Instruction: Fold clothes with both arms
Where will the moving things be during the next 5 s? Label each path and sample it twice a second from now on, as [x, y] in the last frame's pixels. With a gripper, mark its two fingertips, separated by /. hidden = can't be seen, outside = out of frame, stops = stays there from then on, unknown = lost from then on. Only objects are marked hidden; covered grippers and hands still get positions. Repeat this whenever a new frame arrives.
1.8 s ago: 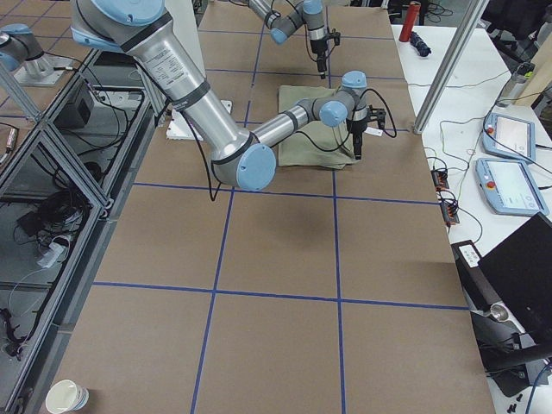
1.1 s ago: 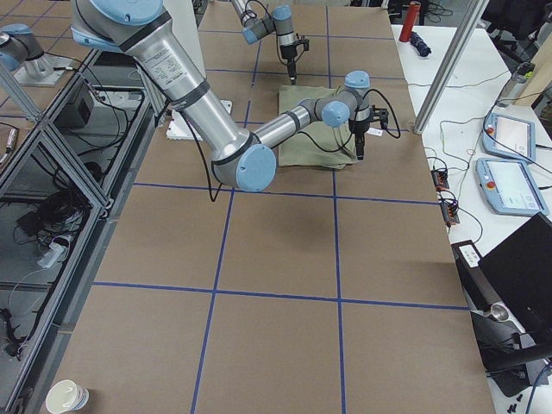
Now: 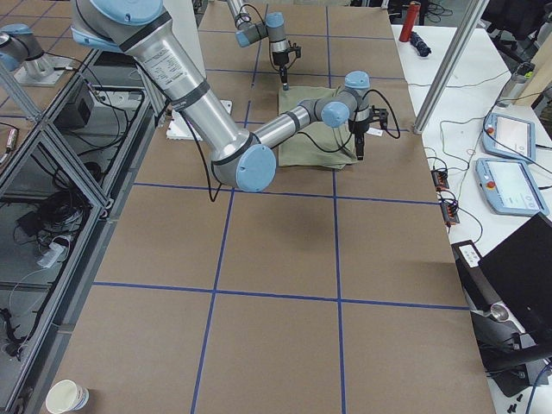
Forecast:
olive green shirt: [315, 126] [319, 118] [323, 109] [329, 104] [335, 101] [342, 98] [342, 98] [342, 98] [342, 98] [342, 98] [339, 102]
robot's left gripper: [286, 91]/[286, 91] [290, 84]/[290, 84] [324, 68]/[324, 68] [359, 68]/[359, 68] [373, 60]/[372, 64] [367, 55]/[363, 65] stops
robot's right gripper: [359, 145]/[360, 160] [359, 146]/[360, 160] [359, 146]/[359, 161] [359, 144]/[360, 159] [357, 138]/[357, 153] [349, 118]/[345, 132] [340, 115]/[337, 125] [337, 120]/[336, 126] [337, 123]/[336, 128] [337, 124]/[336, 127] [337, 122]/[337, 122]

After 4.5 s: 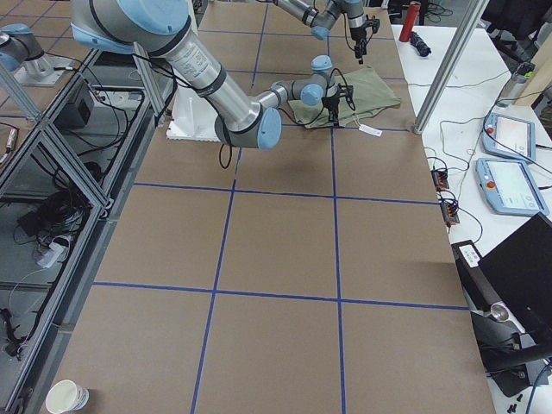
olive green shirt: [342, 98] [339, 103] [335, 107] [323, 120] [318, 125] stops
robot's right gripper: [337, 124]/[336, 126] [337, 122]/[337, 122] [320, 126]/[320, 126] [290, 137]/[290, 137] [282, 137]/[282, 140] [282, 124]/[282, 137] [279, 128]/[280, 137] [275, 134]/[278, 142] [274, 139]/[277, 146] [274, 149]/[277, 154] [276, 141]/[277, 145]

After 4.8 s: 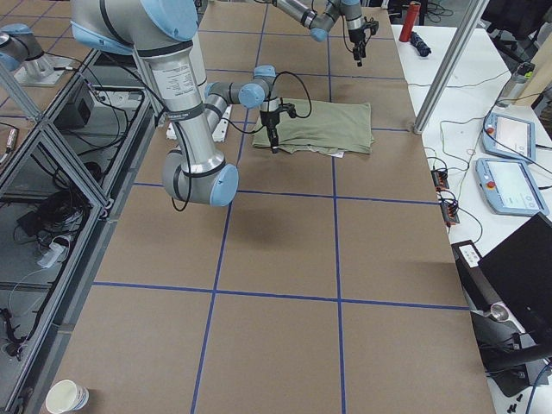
robot's left gripper: [363, 59]/[359, 67] [363, 59]/[359, 68] [363, 59]/[359, 68] [363, 60]/[359, 68] [363, 60]/[359, 68] [363, 60]/[359, 68] [362, 60]/[358, 68] [362, 60]/[358, 68] [362, 60]/[358, 68] [362, 61]/[358, 69] [347, 68]/[345, 75]
robot's right gripper: [274, 147]/[275, 150] [288, 133]/[289, 137] [296, 134]/[298, 138] [297, 140]/[299, 145] [298, 152]/[300, 157] [303, 145]/[306, 151] [320, 135]/[323, 144] [321, 142]/[325, 151] [320, 152]/[324, 160] [323, 156]/[329, 165] [323, 141]/[325, 156]

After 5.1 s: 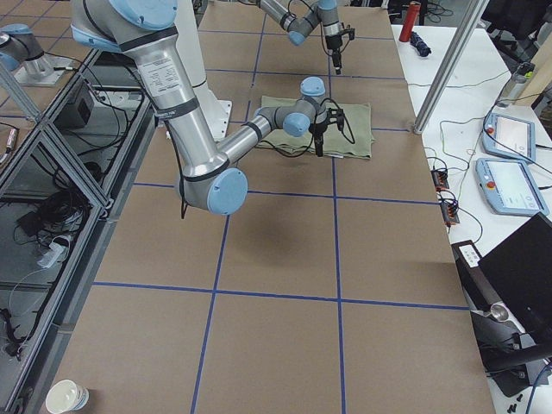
robot's left gripper: [342, 69]/[341, 75] [303, 76]/[303, 79] [276, 90]/[279, 91] [267, 95]/[270, 97] [266, 97]/[269, 99] [263, 99]/[266, 100] stops
robot's right gripper: [321, 140]/[322, 156] [303, 131]/[298, 149] [295, 127]/[288, 145] [295, 126]/[288, 144] [295, 125]/[288, 144] [295, 125]/[288, 143] [294, 125]/[287, 143] [283, 121]/[272, 137] [266, 124]/[253, 136] [265, 129]/[252, 141] [267, 129]/[254, 140]

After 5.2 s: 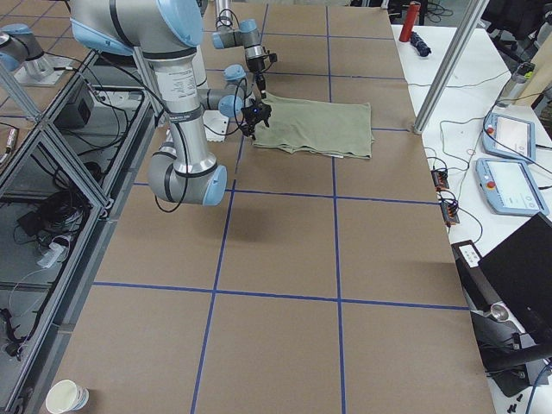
olive green shirt: [314, 127] [314, 126] [315, 126] [312, 124] [308, 121] [294, 119] [287, 119] [291, 122] [295, 124] [299, 125] [301, 125]
robot's left gripper: [264, 100]/[264, 100] [264, 99]/[264, 99] [264, 99]/[264, 99] [263, 98]/[263, 98] [254, 86]/[255, 86] [241, 57]/[242, 57] [267, 72]/[267, 72] [298, 86]/[298, 86] [309, 93]/[309, 93] [314, 95]/[314, 96] [318, 89]/[318, 94]
robot's right gripper: [267, 128]/[255, 139] [267, 129]/[256, 139] [266, 129]/[258, 137] [263, 131]/[263, 132] [260, 114]/[259, 114] [250, 94]/[249, 95] [270, 107]/[269, 108] [294, 120]/[293, 121] [308, 126]/[307, 127] [315, 130]/[315, 131] [319, 121]/[314, 129]

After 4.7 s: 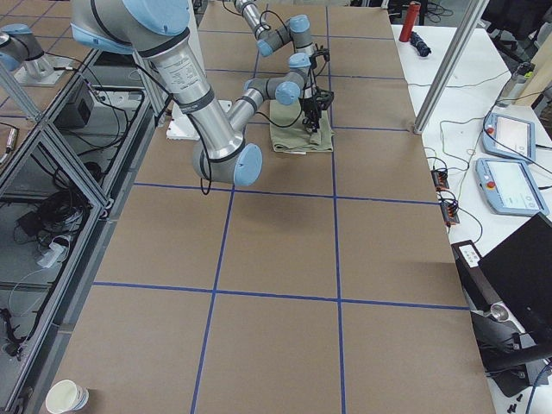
robot's left gripper: [314, 96]/[314, 96] [322, 83]/[321, 89] [324, 78]/[323, 85] [324, 78]/[323, 85] [324, 78]/[323, 85] [324, 78]/[323, 85] [325, 71]/[323, 78] [321, 76]/[319, 85] [308, 92]/[305, 102] [309, 97]/[306, 108] [332, 90]/[331, 103]
robot's right gripper: [316, 130]/[316, 131] [316, 113]/[311, 125] [301, 117]/[298, 130] [310, 129]/[310, 141] [335, 143]/[338, 153] [349, 143]/[353, 154] [358, 144]/[363, 159] [365, 153]/[372, 169] stops

